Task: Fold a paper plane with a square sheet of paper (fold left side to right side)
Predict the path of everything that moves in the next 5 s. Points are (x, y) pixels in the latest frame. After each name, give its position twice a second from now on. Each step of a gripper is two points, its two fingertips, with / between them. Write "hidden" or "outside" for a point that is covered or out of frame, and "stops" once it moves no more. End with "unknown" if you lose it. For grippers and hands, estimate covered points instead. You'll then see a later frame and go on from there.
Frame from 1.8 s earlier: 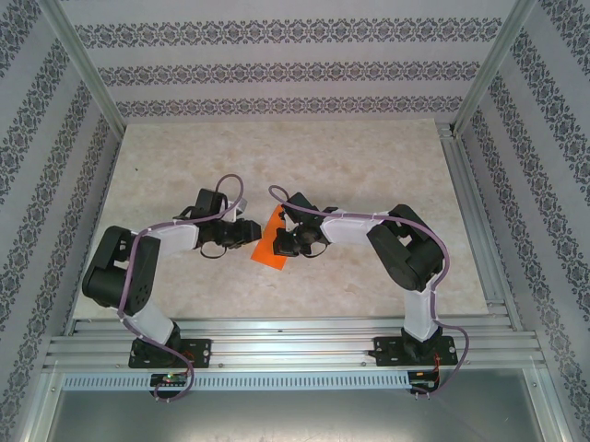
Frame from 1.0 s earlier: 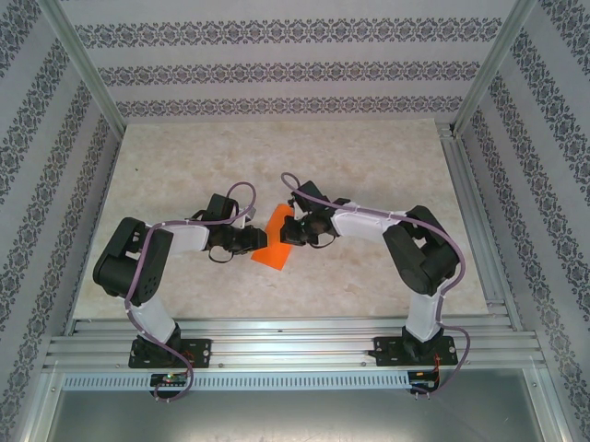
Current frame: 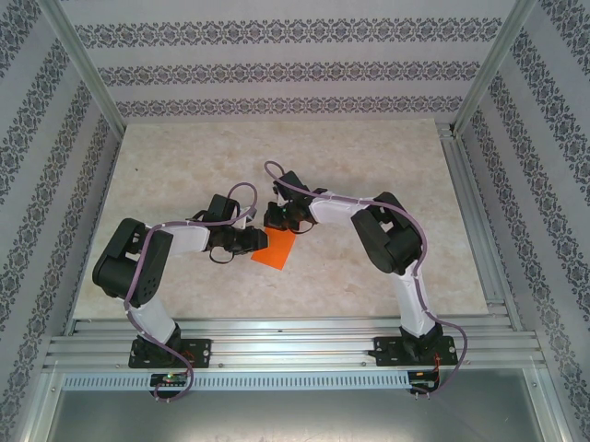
orange paper sheet: (278, 237) (278, 235) (278, 233) (283, 225) stops
robot's left gripper: (262, 248)/(269, 246) (262, 248)/(268, 246) (262, 248)/(268, 246) (262, 248)/(268, 247) (260, 242)/(266, 241) (272, 223)/(276, 222) stops
robot's right gripper: (266, 226)/(266, 226) (265, 223)/(265, 223) (270, 213)/(270, 213) (276, 202)/(277, 202) (281, 199)/(282, 199) (280, 199)/(281, 199) (279, 199)/(280, 199) (275, 190)/(275, 190) (274, 203)/(275, 203) (281, 198)/(281, 198) (284, 194)/(285, 194)

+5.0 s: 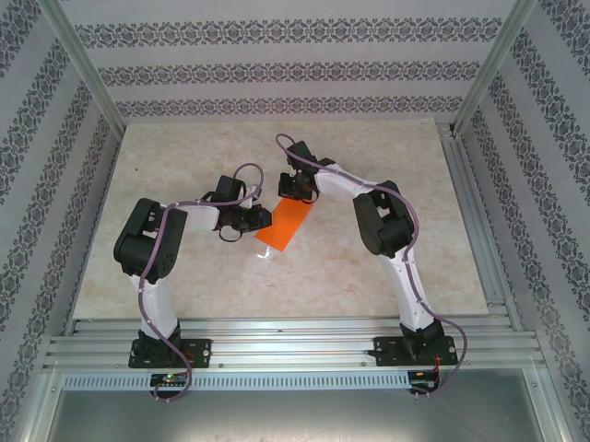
robot's left gripper: (269, 225)/(272, 224) (268, 225)/(272, 224) (266, 222)/(273, 220) (251, 215)/(265, 211) (251, 232)/(265, 227) (253, 233)/(265, 229) (263, 244)/(276, 240) (250, 233)/(266, 232) (257, 234)/(273, 246) (274, 235)/(288, 251) (279, 235)/(285, 241)
robot's right gripper: (284, 194)/(285, 194) (293, 186)/(294, 186) (311, 178)/(320, 180) (299, 209)/(309, 213) (296, 211)/(306, 216) (289, 204)/(299, 208) (288, 203)/(296, 207) (287, 213)/(294, 218) (288, 215)/(290, 217) stops

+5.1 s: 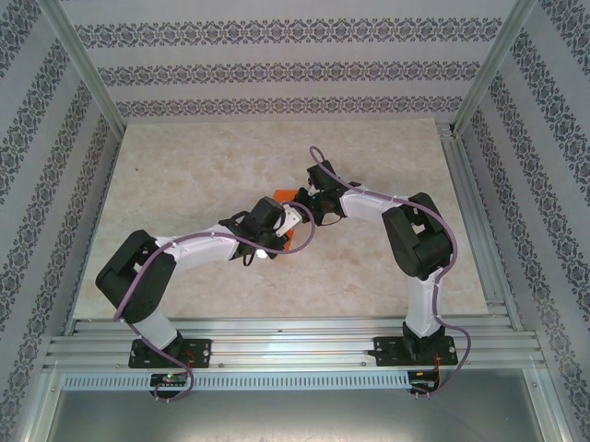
robot's left gripper: (281, 236)/(284, 239) (282, 238)/(282, 238) (279, 226)/(279, 226) (273, 225)/(274, 226) (270, 224)/(271, 225) (265, 224)/(266, 224) (268, 221)/(269, 221) (268, 221)/(269, 222) (268, 221)/(269, 222) (271, 214)/(272, 214) (270, 219)/(271, 219)
robot's right gripper: (288, 214)/(289, 215) (292, 217)/(299, 222) (304, 221)/(306, 223) (289, 233)/(290, 234) (287, 237)/(288, 238) (286, 241)/(287, 242) (286, 242)/(287, 242) (285, 241)/(287, 242) (293, 230)/(294, 231) (281, 240)/(282, 240) (288, 240)/(288, 240)

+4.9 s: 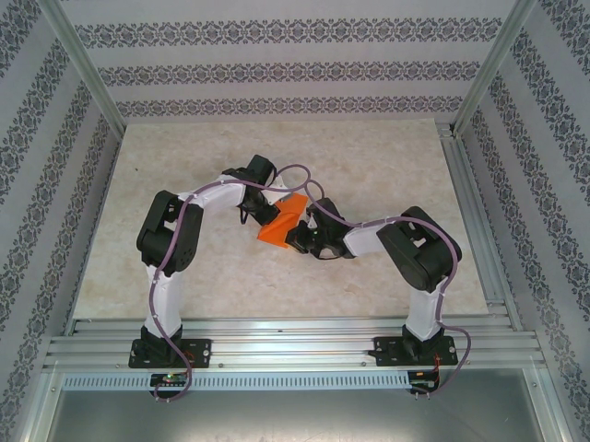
robot's left gripper: (270, 218)/(271, 219) (273, 220)/(273, 220) (273, 220)/(273, 220) (272, 218)/(273, 219) (272, 217)/(272, 218) (271, 217)/(271, 218) (271, 217)/(272, 218) (271, 217)/(272, 218) (271, 217)/(272, 218) (271, 217)/(272, 218) (258, 188)/(265, 192)
robot's right gripper: (285, 242)/(286, 243) (305, 216)/(308, 218) (299, 215)/(301, 216) (293, 217)/(294, 219) (291, 222)/(293, 224) (292, 223)/(294, 224) (289, 216)/(291, 217) (286, 210)/(287, 212) (288, 214)/(290, 215) stops

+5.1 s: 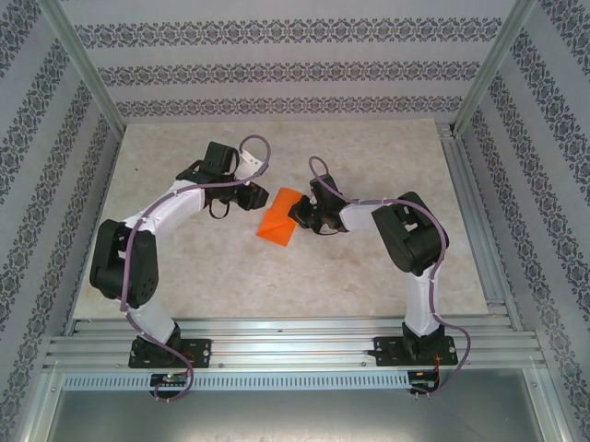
robot's left gripper: (262, 196)/(267, 198) (268, 225)/(271, 226) (268, 227)/(272, 227) (269, 231)/(272, 231) stops
robot's right gripper: (288, 218)/(289, 219) (288, 218)/(289, 219) (288, 218)/(289, 219) (288, 218)/(289, 219) (289, 218)/(290, 219) (277, 221)/(278, 222) (276, 225)/(277, 225) (279, 226)/(279, 226) (295, 218)/(295, 218) (283, 214)/(284, 215) (282, 220)/(283, 221)

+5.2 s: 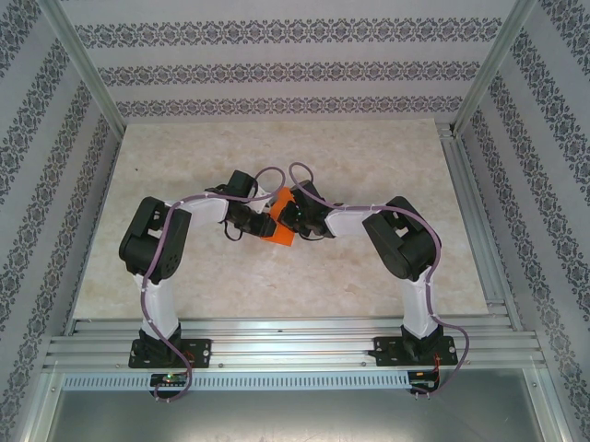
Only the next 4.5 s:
robot's left gripper: (270, 232)/(274, 233) (262, 238)/(265, 238) (247, 242)/(251, 242) (268, 238)/(271, 237) (271, 236)/(273, 236) (276, 228)/(278, 228) (272, 232)/(274, 231) (261, 241)/(264, 240) (250, 239)/(255, 238) (258, 225)/(262, 224)
robot's right gripper: (282, 221)/(283, 221) (282, 221)/(282, 221) (281, 220)/(283, 221) (282, 220)/(283, 221) (281, 220)/(283, 221) (282, 221)/(283, 221) (282, 221)/(283, 222) (280, 223)/(282, 223) (279, 221)/(282, 222) (289, 209)/(291, 210)

